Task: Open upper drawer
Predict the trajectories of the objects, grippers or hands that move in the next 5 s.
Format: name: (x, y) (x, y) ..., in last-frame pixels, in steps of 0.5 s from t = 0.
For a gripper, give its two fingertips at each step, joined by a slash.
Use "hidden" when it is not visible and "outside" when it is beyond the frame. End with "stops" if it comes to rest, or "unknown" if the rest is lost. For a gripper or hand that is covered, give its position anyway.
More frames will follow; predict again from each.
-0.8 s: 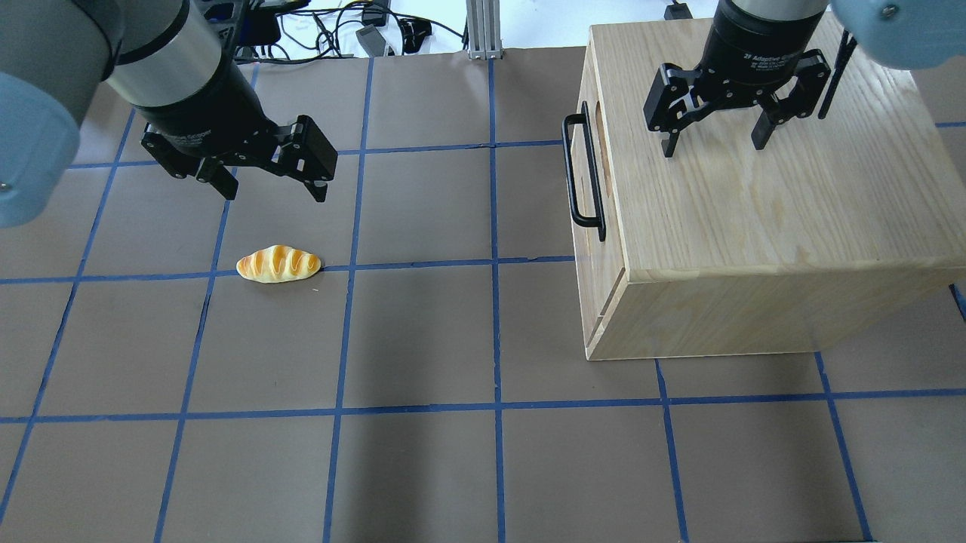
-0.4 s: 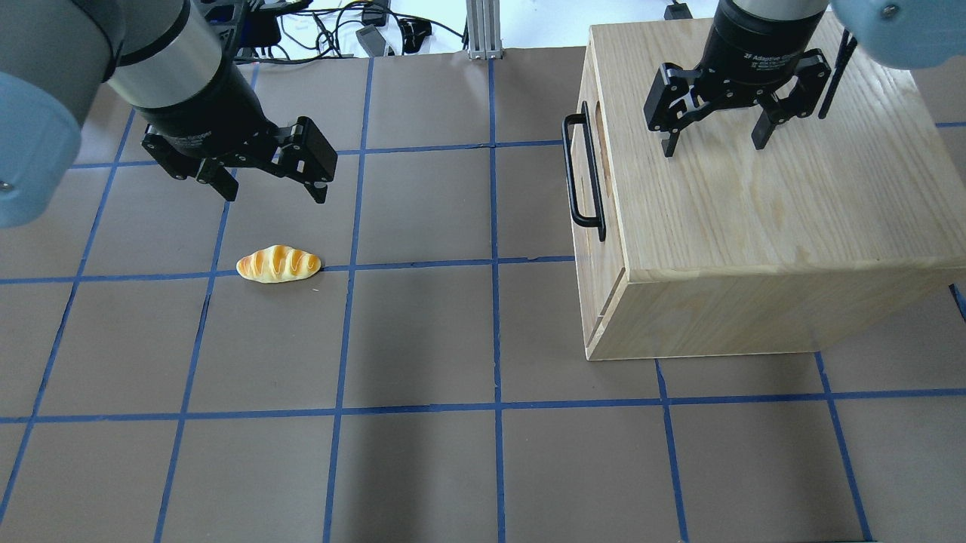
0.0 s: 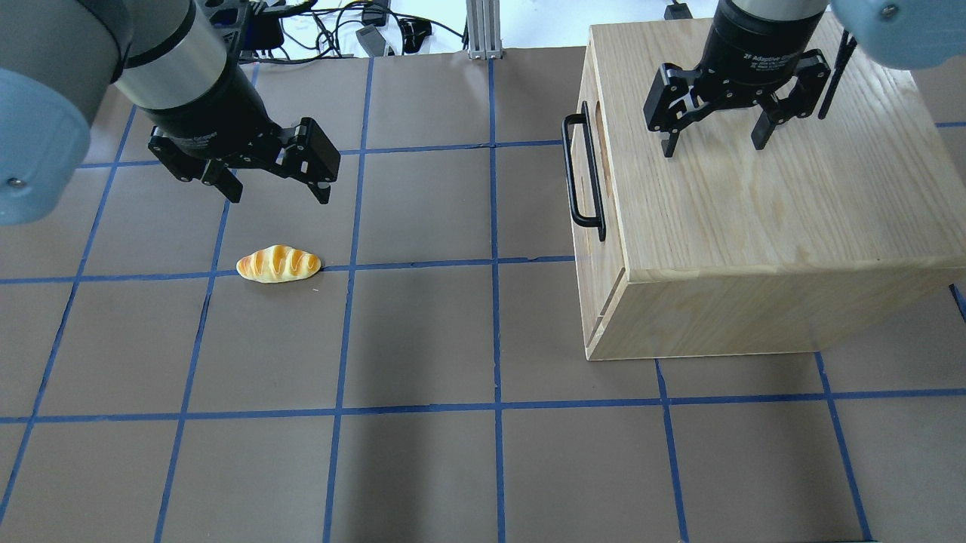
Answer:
wooden upper drawer with black handle: (737, 178) (737, 178) (737, 178) (737, 178) (737, 178) (737, 178) (737, 178) (728, 178) (713, 178) (690, 179) (669, 180)
robot's left gripper: (243, 196)/(324, 197) (259, 194)/(338, 189) (385, 189)/(453, 167) (469, 206)/(531, 174) (522, 212)/(581, 176) (533, 207)/(591, 171) (520, 203)/(579, 174) (507, 199)/(566, 177) (492, 191)/(553, 175) (472, 182)/(530, 167) (450, 183)/(508, 170)

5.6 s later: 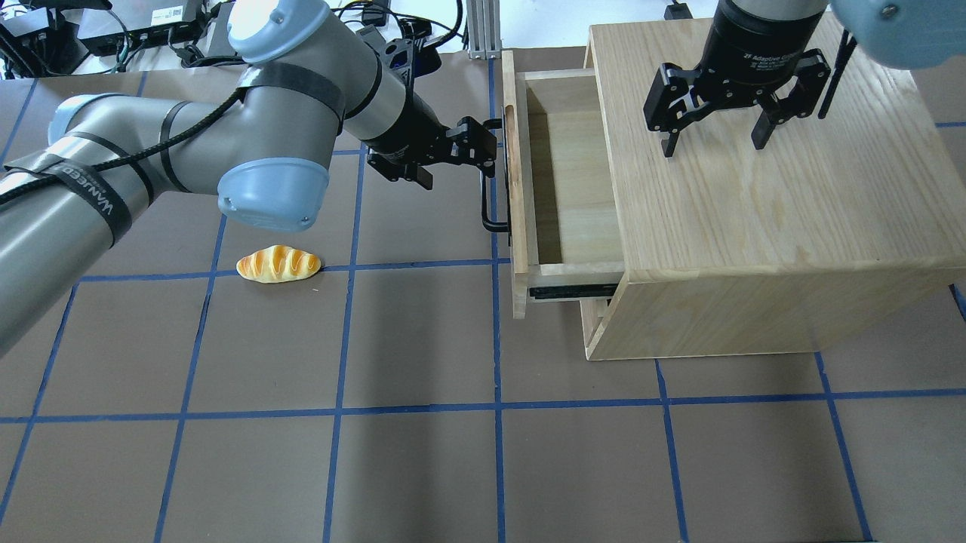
wooden upper drawer with black handle: (649, 180) (632, 180) (615, 181) (602, 181) stops
robot's left gripper: (431, 184)/(488, 174) (418, 183)/(474, 176) (402, 186)/(457, 183) (389, 179)/(443, 179) (327, 169)/(389, 160) (188, 169)/(270, 168) (169, 175)/(257, 166) (172, 162)/(258, 153) (182, 154)/(266, 147) stops

